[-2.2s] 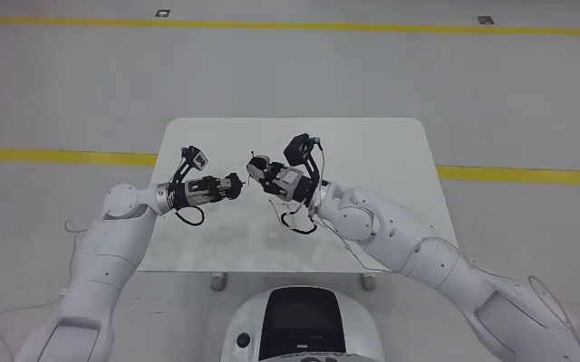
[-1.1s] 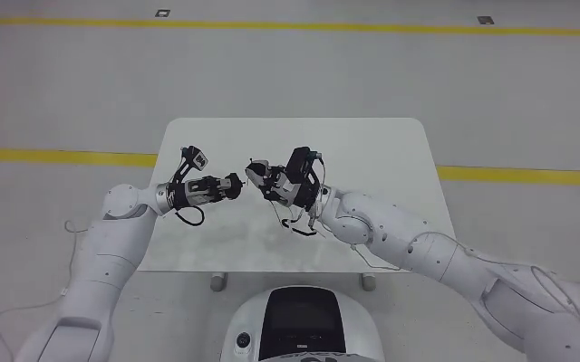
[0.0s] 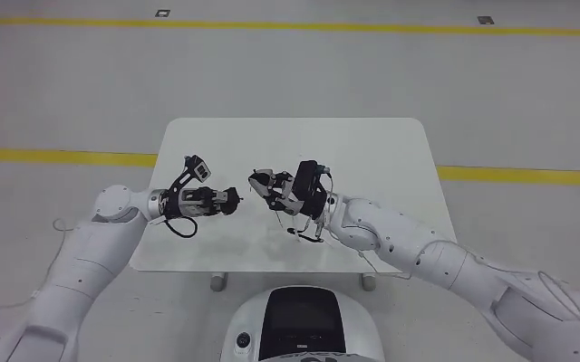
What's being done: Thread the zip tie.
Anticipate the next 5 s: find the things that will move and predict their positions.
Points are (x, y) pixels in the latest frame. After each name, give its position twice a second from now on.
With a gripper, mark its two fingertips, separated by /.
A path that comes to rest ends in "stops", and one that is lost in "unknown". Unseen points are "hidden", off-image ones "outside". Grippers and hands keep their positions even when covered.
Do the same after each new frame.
black zip tie: (251, 181) (247, 186) (245, 189) stops
robot's right gripper: (248, 179)/(249, 178) (245, 184)/(245, 184) (242, 189)/(243, 188) stops

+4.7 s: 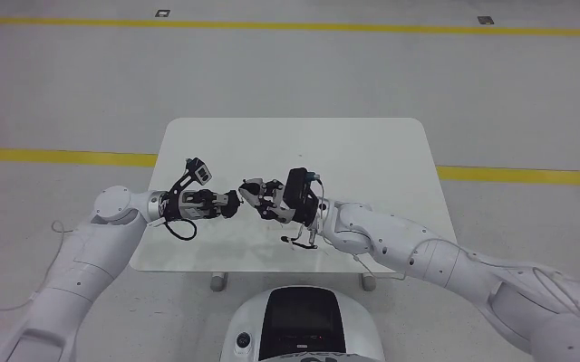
robot's right gripper: (238, 189)/(239, 188) (239, 189)/(239, 188) (244, 188)/(245, 188) (247, 189)/(247, 188) (247, 191)/(247, 190) (247, 194)/(247, 193) (243, 195)/(243, 194) (241, 194)/(241, 193) (239, 194)/(239, 193) (238, 195)/(239, 192) (248, 228)/(267, 174)

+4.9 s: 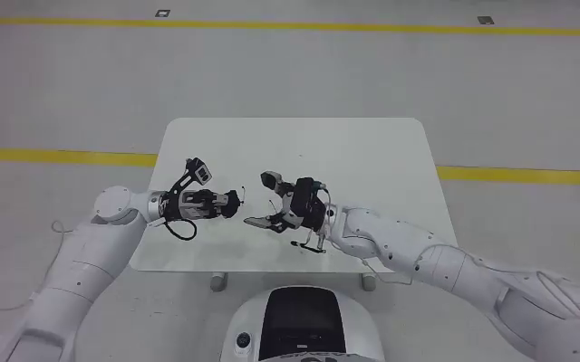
black zip tie: (244, 196) (245, 192) (246, 180) (247, 174) (247, 168) (244, 167) (244, 167) (244, 167) (244, 167) (245, 168) (246, 172)
black zip tie: (230, 204) (232, 200) (237, 192) (237, 187) (237, 183) stops
robot's left gripper: (239, 202)/(239, 201) (241, 198)/(241, 198) (246, 189)/(245, 189) (245, 182)/(244, 182) stops
robot's right gripper: (245, 224)/(263, 174) (248, 228)/(269, 172) (255, 223)/(287, 170) (255, 220)/(287, 170) (254, 217)/(287, 168) (251, 215)/(284, 166) (244, 208)/(267, 171) (248, 192)/(257, 177) (247, 187)/(253, 178) (249, 181)/(249, 181) (252, 181)/(253, 180)

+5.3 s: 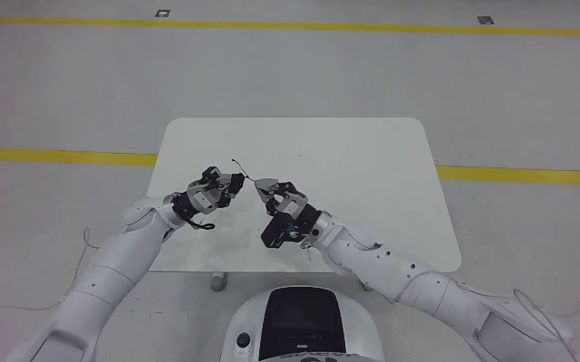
black zip tie: (246, 175) (246, 176) (248, 176) (249, 177) (253, 178) (256, 179) (258, 180) stops
robot's right gripper: (255, 181)/(255, 180) (257, 181)/(258, 180) (259, 181)/(259, 180) (260, 181)/(260, 181) (262, 181)/(262, 181) (264, 181)/(264, 181) stops

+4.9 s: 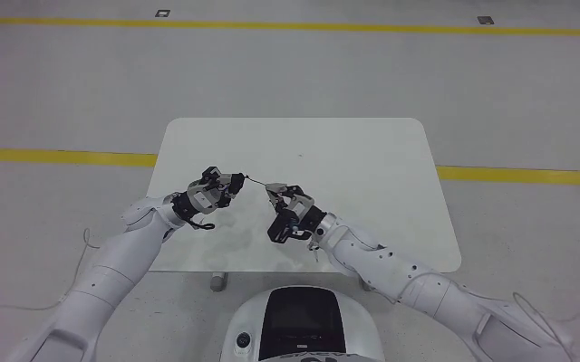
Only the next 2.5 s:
black zip tie: (261, 183) (262, 184) (263, 185) (248, 192) stops
robot's right gripper: (266, 184)/(266, 184) (265, 185)/(266, 185) (266, 186)/(266, 185) (261, 200)/(279, 172) (267, 203)/(296, 159) (269, 200)/(299, 157)

